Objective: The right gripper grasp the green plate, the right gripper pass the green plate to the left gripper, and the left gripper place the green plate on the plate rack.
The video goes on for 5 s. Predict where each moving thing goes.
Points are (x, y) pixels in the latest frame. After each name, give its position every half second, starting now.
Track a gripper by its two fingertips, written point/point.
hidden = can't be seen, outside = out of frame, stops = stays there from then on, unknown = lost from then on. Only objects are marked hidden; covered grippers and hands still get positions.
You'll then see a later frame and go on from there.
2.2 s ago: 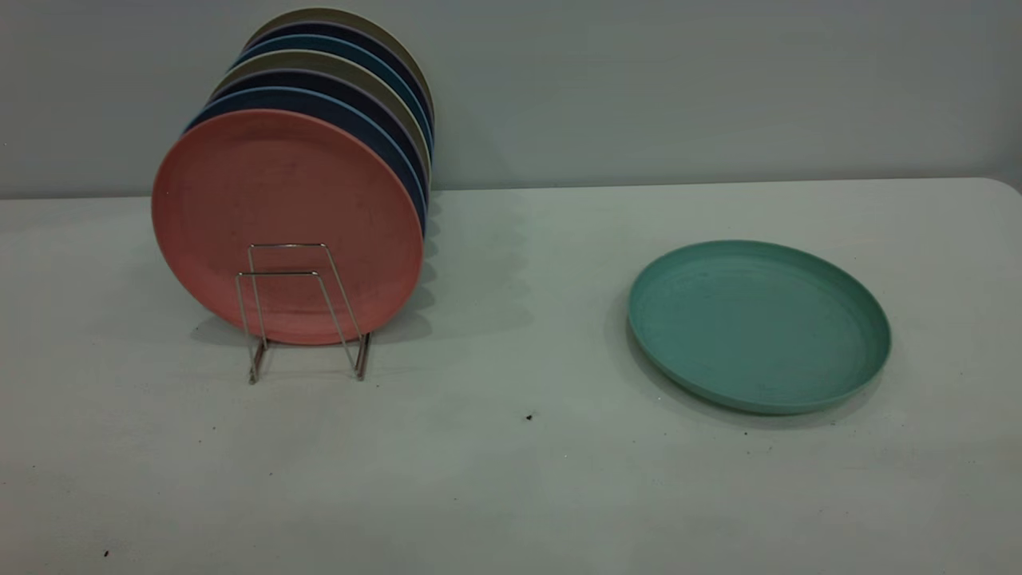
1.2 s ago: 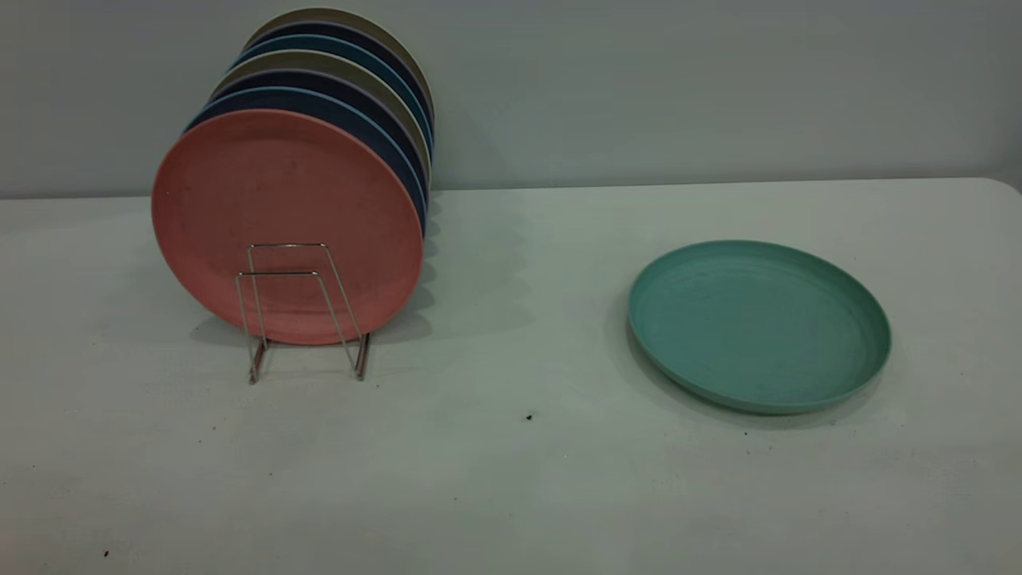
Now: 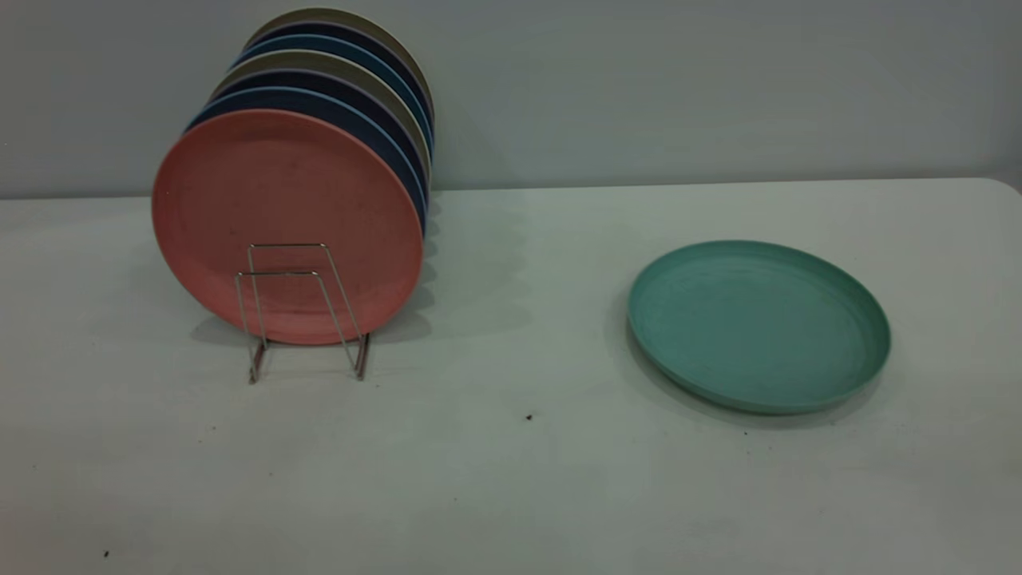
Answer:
green plate: (759, 326) (759, 326) (759, 326) (759, 326) (759, 326) (758, 326) (755, 324) (751, 323) (690, 324) (614, 327) (538, 329)
robot's left gripper: outside outside outside outside outside outside outside outside outside (137, 211)/(175, 181) (228, 307)/(261, 271)
robot's right gripper: outside outside outside (935, 242)/(993, 272) (939, 289)/(988, 316) (894, 327)/(935, 354) (875, 333)/(914, 362) (831, 332)/(864, 356) (854, 357)/(855, 357) (788, 297)/(789, 298) (657, 319)/(658, 320)

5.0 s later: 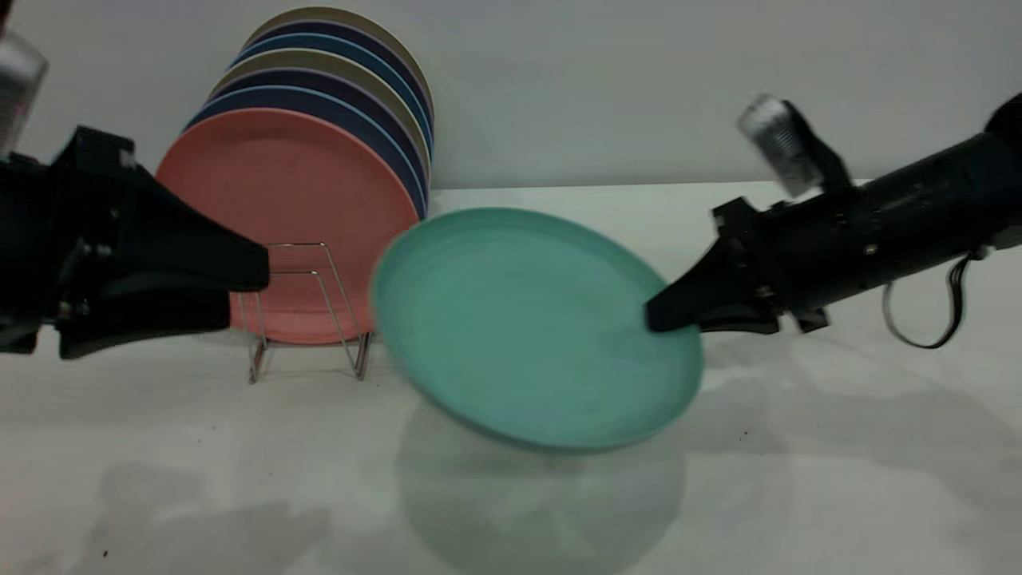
green plate: (538, 329) (407, 343) (313, 335) (274, 295) (213, 193) (185, 115) (212, 119) (215, 142) (227, 172) (254, 223) (265, 252)
robot's left gripper: (228, 307)/(261, 271) (231, 311)/(265, 274) (237, 301)/(245, 293) (208, 241)/(218, 238) (183, 116)/(184, 128) outside/(202, 9) (236, 23)/(236, 35) (230, 36)/(230, 48) (249, 82)/(248, 94) (282, 144)/(281, 155) (284, 162)/(283, 174)
robot's right gripper: (657, 319)/(658, 320) (537, 335)/(538, 336) (485, 299)/(494, 313) (613, 248)/(633, 284) (719, 242)/(745, 273) (721, 246)/(748, 275) (722, 248)/(749, 277) stops

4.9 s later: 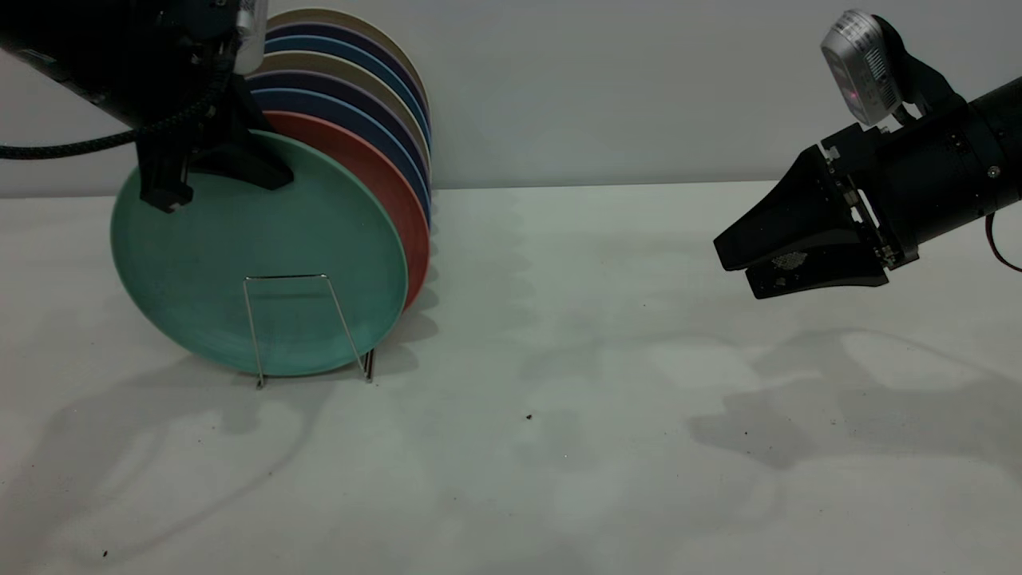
green plate: (260, 251) (281, 256) stops
robot's left gripper: (286, 165)/(285, 176) (285, 150)/(283, 188) (277, 79)/(272, 131) outside outside outside outside outside outside outside outside
robot's right gripper: (725, 255)/(751, 283) (725, 255)/(752, 283) (727, 258)/(756, 284) (745, 255)/(778, 279) outside outside outside outside outside outside outside

